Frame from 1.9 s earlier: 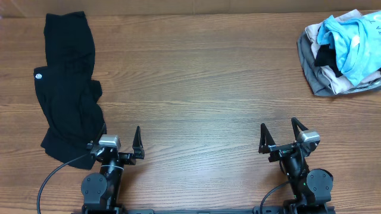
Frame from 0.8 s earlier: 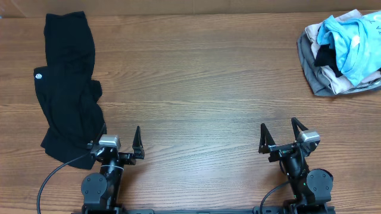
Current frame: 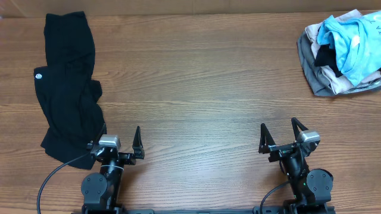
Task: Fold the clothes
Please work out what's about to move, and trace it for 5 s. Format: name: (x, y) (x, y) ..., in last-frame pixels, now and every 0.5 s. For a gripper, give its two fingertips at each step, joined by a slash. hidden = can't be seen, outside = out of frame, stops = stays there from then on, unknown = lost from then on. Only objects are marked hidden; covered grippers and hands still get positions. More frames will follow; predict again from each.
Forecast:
robot's left gripper: (106, 125)/(138, 127) (106, 125)/(138, 127) (106, 125)/(138, 127) (106, 125)/(138, 127) (106, 125)/(138, 127) (101, 121)/(134, 122) (106, 103)/(139, 106) (109, 90)/(141, 93) (118, 94)/(147, 98) (78, 111)/(105, 103) (86, 126)/(104, 120)
robot's right gripper: (263, 124)/(292, 119) (263, 124)/(292, 119) (263, 124)/(292, 119) (263, 124)/(292, 119) (258, 127)/(287, 119) (259, 127)/(288, 118) (262, 121)/(292, 112) (253, 100)/(281, 94) (238, 102)/(260, 100) stops

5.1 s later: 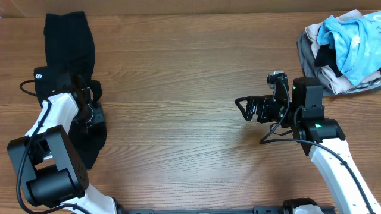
black t-shirt: (68, 93) (69, 91) (89, 87) (151, 87) (163, 87) (163, 87) (169, 88) (176, 88) (184, 88) (190, 87) (193, 86)
robot's left gripper: (89, 126)/(104, 122) (104, 115)/(104, 115) (133, 93)/(133, 93) (197, 71)/(204, 74) (164, 57)/(192, 64) (95, 58)/(125, 55) (95, 59)/(125, 55) (97, 63)/(127, 60) (97, 63)/(127, 61) (98, 65)/(128, 65) (88, 68)/(117, 66)
robot's right gripper: (237, 102)/(259, 99) (238, 103)/(259, 101) (239, 103)/(258, 101) (239, 105)/(258, 104) (234, 107)/(253, 105) (198, 122)/(220, 115) (199, 129)/(217, 122) (213, 128)/(218, 127) (242, 122)/(242, 122) (265, 86)/(276, 90) (197, 84)/(224, 77)

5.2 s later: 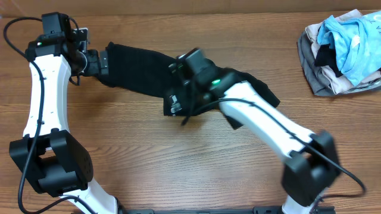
robot's right gripper: (172, 99)/(197, 86) (172, 113)/(188, 101) (177, 123)/(192, 109) (191, 112)/(191, 112) (219, 84)/(219, 84) (223, 84)/(223, 84) (225, 72)/(243, 71) (205, 84)/(223, 81) (203, 91)/(222, 84) (203, 84)/(219, 78) (211, 78)/(211, 78)

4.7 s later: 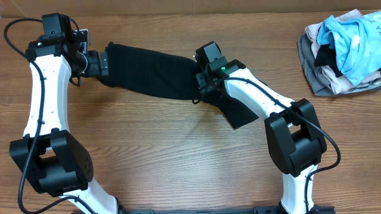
black t-shirt: (193, 83) (193, 83) (193, 83) (192, 84) (192, 84) (192, 84) (192, 84) (192, 84) (191, 84) (190, 82) (190, 65)
robot's left gripper: (79, 72)/(108, 68) (80, 67)/(107, 63) (89, 64)/(114, 60) (122, 35)/(147, 43) (143, 50)/(165, 59) (134, 47)/(158, 52) (134, 49)/(155, 51) (141, 53)/(142, 53) (112, 44)/(112, 44) (95, 43)/(95, 43) (56, 30)/(56, 30)
robot's right gripper: (203, 81)/(216, 76) (216, 80)/(216, 80) (223, 83)/(224, 83) (223, 87)/(223, 87) (222, 87)/(223, 87) (223, 87)/(223, 87) (223, 87)/(223, 87) (223, 87)/(223, 87) (222, 87)/(222, 87) (233, 75)/(233, 75) (293, 65)/(293, 65)

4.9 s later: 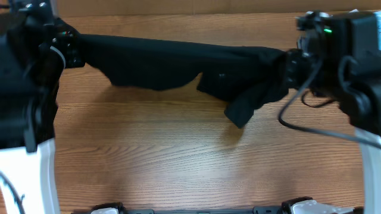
black t-shirt: (190, 69) (188, 48) (185, 26) (182, 5) (187, 39) (182, 64) (178, 76) (175, 92) (174, 99) stops
robot's left gripper: (62, 29)/(62, 29) (34, 38)/(34, 38) outside outside (95, 46)/(95, 46) (101, 89)/(101, 89) (105, 112)/(105, 112) (99, 127)/(99, 127) (88, 122)/(107, 116) (90, 103)/(111, 98) (101, 98)/(121, 94)
robot's right gripper: (283, 63)/(283, 63) (318, 84)/(319, 84) (282, 16)/(282, 16) outside (252, 42)/(252, 42) (254, 78)/(254, 78) (240, 103)/(240, 103) (230, 148)/(235, 147) (224, 130)/(244, 131) (253, 103)/(269, 109) (246, 111)/(257, 115)

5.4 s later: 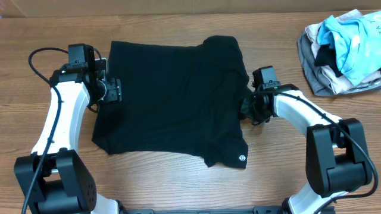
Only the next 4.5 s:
robot's right gripper: (243, 113)/(247, 115) (267, 120)/(267, 120) (243, 112)/(256, 116) (231, 116)/(247, 119) (239, 116)/(253, 120) (257, 113)/(271, 117) (239, 108)/(251, 113) (235, 104)/(246, 109) (240, 102)/(249, 106) (245, 96)/(253, 99)

